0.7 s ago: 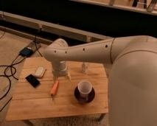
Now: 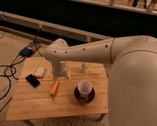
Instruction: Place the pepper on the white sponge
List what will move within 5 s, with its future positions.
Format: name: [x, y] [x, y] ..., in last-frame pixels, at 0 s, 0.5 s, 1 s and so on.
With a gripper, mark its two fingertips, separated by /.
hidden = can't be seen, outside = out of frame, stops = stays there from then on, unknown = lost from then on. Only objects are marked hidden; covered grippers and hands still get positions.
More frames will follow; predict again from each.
robot's right gripper: [55, 83]/[70, 81] [55, 83]/[70, 81] [55, 83]/[70, 81] [55, 83]/[70, 81] [53, 83]/[69, 81] [53, 82]/[68, 80] [52, 84]/[66, 84] [50, 85]/[64, 85] [49, 86]/[62, 85] [48, 87]/[61, 87] [51, 87]/[59, 87]

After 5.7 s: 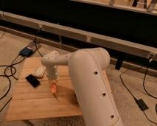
orange pepper: [54, 88] [51, 83] [46, 79] [42, 75] [40, 71] [40, 68] [39, 68] [39, 67] [39, 67] [39, 68] [40, 69]
robot's right gripper: [53, 85]/[54, 85] [50, 81]/[51, 81] [43, 77]/[44, 77] [40, 73]/[40, 73] [37, 71]/[38, 70] [38, 69]/[38, 68] [37, 69]/[38, 68] [33, 72]/[41, 65] [32, 72]/[41, 64] [33, 72]/[42, 64] [35, 70]/[44, 62]

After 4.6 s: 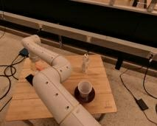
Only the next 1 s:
robot's right gripper: [33, 71]/[42, 63] [36, 70]/[45, 62] [40, 68]/[50, 61]

